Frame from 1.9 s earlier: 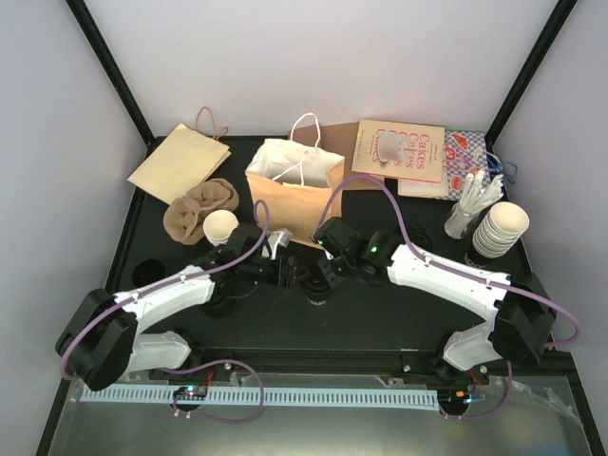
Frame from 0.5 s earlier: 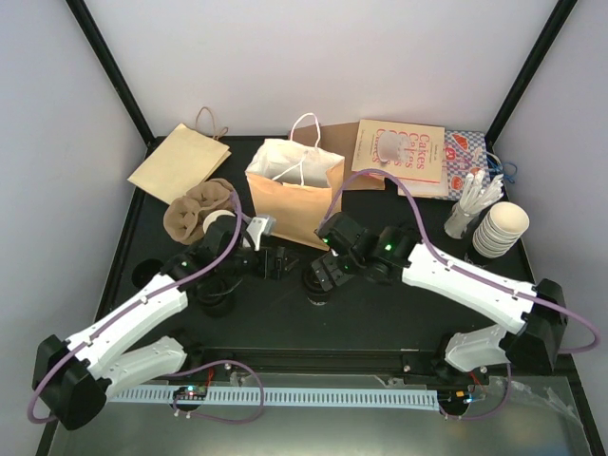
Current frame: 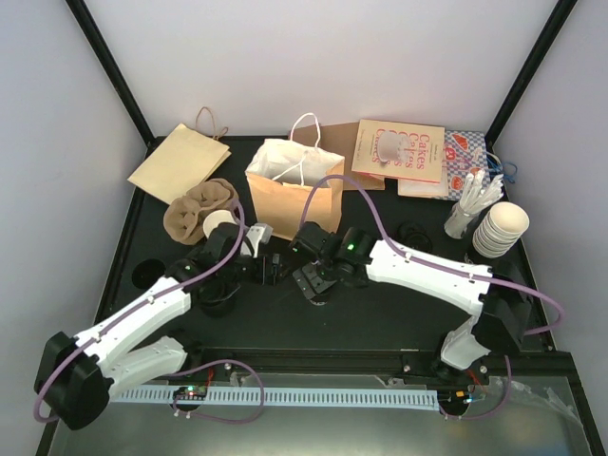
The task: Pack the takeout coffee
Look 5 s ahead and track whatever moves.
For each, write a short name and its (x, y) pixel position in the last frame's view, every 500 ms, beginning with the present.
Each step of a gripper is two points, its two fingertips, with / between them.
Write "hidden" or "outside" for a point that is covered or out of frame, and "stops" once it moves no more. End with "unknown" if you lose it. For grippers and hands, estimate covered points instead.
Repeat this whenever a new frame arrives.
black lidded coffee cup: (316, 288) (316, 288) (316, 288) (316, 288) (317, 288) (321, 287) (327, 286) (329, 286) (331, 290) (333, 289) (340, 273)
robot's left gripper: (272, 263)/(294, 267) (281, 269)/(299, 271) (284, 273)/(299, 275) (288, 273)/(301, 274) (290, 273)/(302, 274) (281, 270)/(296, 271) (272, 268)/(290, 270) (273, 265)/(290, 267) (273, 265)/(290, 267) (266, 250)/(285, 254) (228, 205)/(263, 209)
robot's right gripper: (303, 282)/(335, 262) (305, 285)/(333, 267) (306, 286)/(331, 269) (307, 286)/(330, 270) (308, 286)/(331, 271) (309, 286)/(331, 270) (316, 283)/(339, 267) (318, 279)/(341, 264) (321, 288)/(345, 274) (324, 288)/(347, 274) (334, 270)/(360, 256)

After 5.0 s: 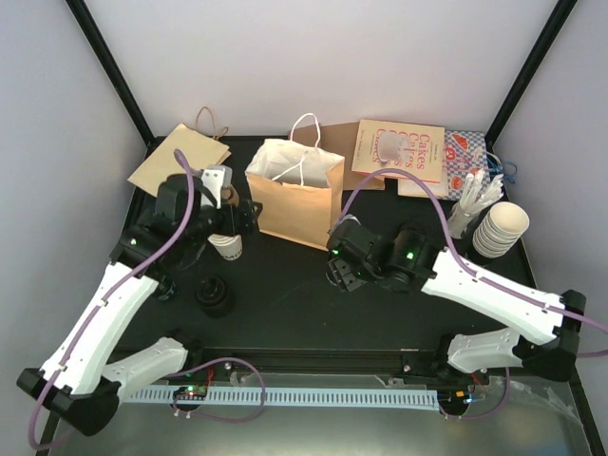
brown paper bag with white handles: (295, 194) (295, 194) (295, 194) (295, 194) (300, 200) (305, 207) (306, 220) (307, 226) stops
black lidded coffee cup: (340, 272) (350, 260) (357, 249) (362, 239) (363, 215) (361, 192) (352, 182) (343, 180) (349, 183) stops
robot's left gripper: (226, 202)/(261, 206) (209, 177)/(247, 179) (226, 162)/(260, 168) (244, 148)/(267, 152) (260, 161)/(260, 161) (266, 186)/(266, 186) (272, 218)/(274, 218) (247, 218)/(276, 221) (231, 185)/(265, 200) (258, 173)/(284, 194) (264, 173)/(286, 190)
robot's right gripper: (335, 269)/(361, 255) (346, 260)/(374, 246) (355, 253)/(384, 240) (360, 247)/(391, 234) (369, 227)/(403, 214) (364, 204)/(399, 189) (348, 194)/(382, 176) (340, 190)/(374, 172) (348, 194)/(382, 177) (353, 197)/(386, 181) (352, 198)/(385, 182)

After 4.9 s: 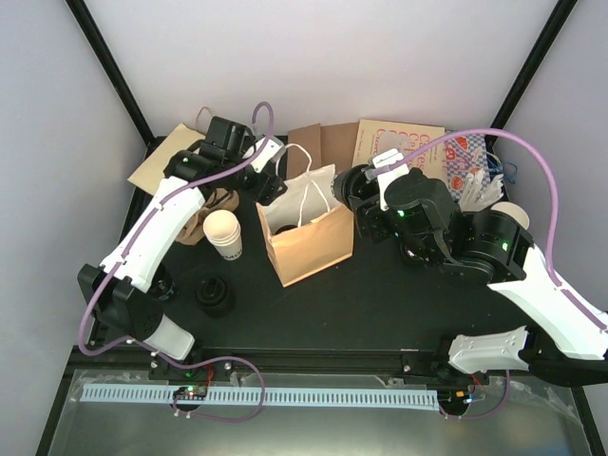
brown paper bag with white handles: (307, 225) (307, 224) (307, 228) (309, 239) (314, 249) (319, 259) (321, 263) stops
black lidded coffee cup: (351, 185) (351, 186) (347, 198) (341, 227) (340, 252) (339, 276) (337, 280) (335, 268) (334, 263) (335, 265) (335, 268)
second black lidded coffee cup: (289, 240) (291, 239) (291, 239) (290, 245) (294, 249) (298, 253) hidden hidden hidden hidden hidden
brown pulp cup carrier: hidden hidden (310, 233) (308, 237) (313, 241) (319, 244) hidden hidden hidden hidden hidden
robot's left gripper: (264, 173)/(286, 190) (284, 189)/(285, 189) (288, 195)/(288, 195) (291, 209)/(291, 209) (294, 211)/(294, 211) (300, 223)/(300, 223) (307, 233)/(307, 233) (305, 241)/(305, 241) stops
robot's right gripper: (352, 198)/(385, 182) (352, 197)/(386, 181) (347, 207)/(378, 190) (348, 232)/(376, 214) (333, 269)/(354, 248) (346, 287)/(366, 267) (340, 306)/(359, 280) (340, 286)/(360, 259) (340, 294)/(351, 264) (337, 293)/(341, 264) (341, 291)/(343, 262)

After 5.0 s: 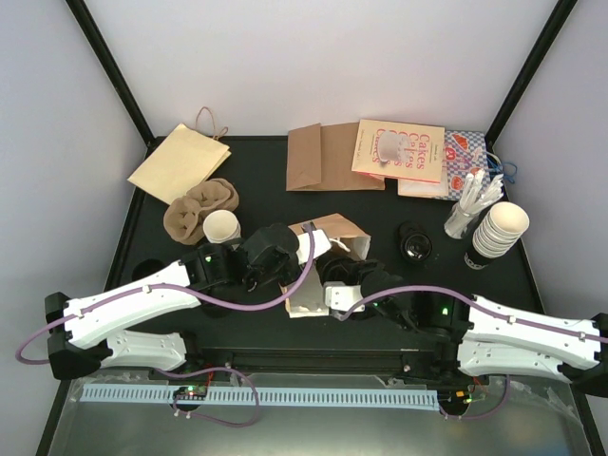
brown paper bag with white handles: (325, 264) (328, 265) (328, 266) (331, 266) (333, 267) (335, 270) (336, 272) (334, 273) (330, 274) stops
black lidded coffee cup: (335, 268) (340, 262) (337, 262) (342, 261) (348, 259) (352, 260) (356, 263) (357, 265) stops
robot's left gripper: (308, 245)/(308, 245) (309, 247)/(309, 247) (312, 248)/(312, 248) (319, 245)/(319, 245) (314, 245)/(314, 245) (314, 248)/(314, 248) (315, 250)/(315, 250) (314, 246)/(324, 264) (268, 185)/(302, 208) (285, 195)/(309, 201) (297, 207)/(314, 211)
robot's right gripper: (341, 291)/(343, 262) (347, 279)/(350, 252) (342, 280)/(343, 253) (338, 277)/(339, 250) (349, 270)/(352, 243) (345, 272)/(347, 245) (341, 276)/(345, 249) stops

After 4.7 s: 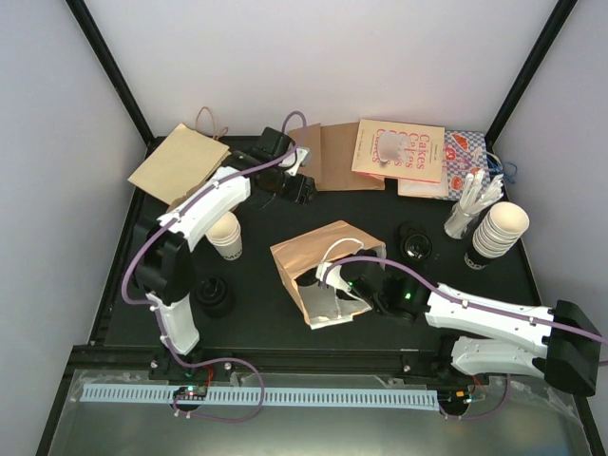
brown paper bag with white handles: (329, 274) (324, 278) (319, 286) (318, 295) (318, 298) (319, 298) (319, 300) (320, 303) (322, 302) (323, 298) (325, 290)
black lidded coffee cup: (357, 266) (352, 271) (347, 278) (344, 286) (344, 288) (344, 289) (344, 290) hidden hidden hidden hidden
second black lidded coffee cup: (308, 273) (303, 278) (297, 285) (296, 292) (297, 294) (297, 294) (297, 295) hidden hidden hidden hidden
robot's left gripper: (294, 191)/(316, 196) (297, 217)/(313, 221) (314, 232)/(324, 234) (319, 243)/(327, 245) (320, 245)/(328, 247) (321, 245)/(328, 247) (321, 246)/(328, 248) (322, 247)/(329, 249) (324, 244)/(330, 246) (328, 243)/(333, 245) (322, 224)/(337, 226)
robot's right gripper: (339, 274)/(346, 248) (339, 276)/(344, 250) (330, 287)/(335, 260) (326, 294)/(333, 267) (325, 293)/(335, 267) (322, 292)/(335, 268) (324, 298)/(335, 273) (331, 303)/(335, 279) (334, 295)/(333, 273) (338, 290)/(333, 268) (341, 282)/(337, 257)

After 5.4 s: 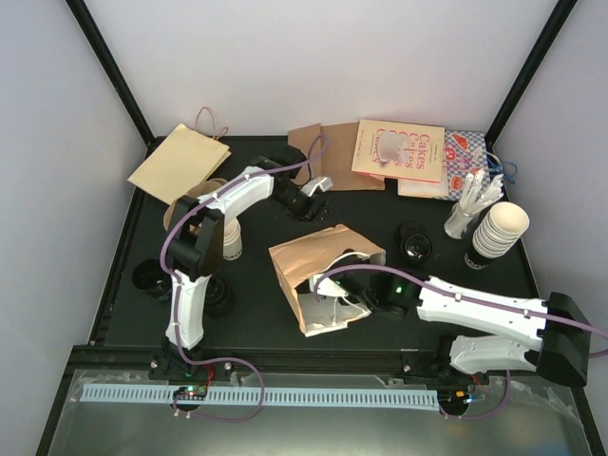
brown paper bag with white handles: (326, 278) (325, 270) (322, 262) (319, 254) (317, 244) (315, 234) (313, 226) (311, 218) stops
black lidded coffee cup: (348, 269) (345, 262) (341, 256) (338, 250) (336, 242) (334, 236) (331, 231) (328, 225) stops
second black lidded coffee cup: (305, 280) (305, 273) (304, 266) (301, 259) (297, 252) (294, 245) (292, 238) (289, 231) (291, 228) (294, 227) (296, 227)
robot's left gripper: (320, 224)/(335, 226) (314, 225)/(329, 226) (303, 213)/(319, 214) (276, 191)/(297, 191) (248, 184)/(278, 186) (240, 190)/(270, 194) (242, 206)/(270, 207) (252, 201)/(276, 200) (255, 195)/(272, 194) (259, 197)/(271, 196) (268, 193)/(268, 193)
robot's right gripper: (341, 280)/(339, 254) (340, 273)/(340, 247) (336, 264)/(337, 238) (331, 259)/(334, 233) (327, 254)/(333, 228) (324, 244)/(332, 220) (316, 233)/(325, 211) (314, 231)/(323, 210) (316, 231)/(326, 209) (321, 232)/(336, 200) (316, 226)/(332, 194)

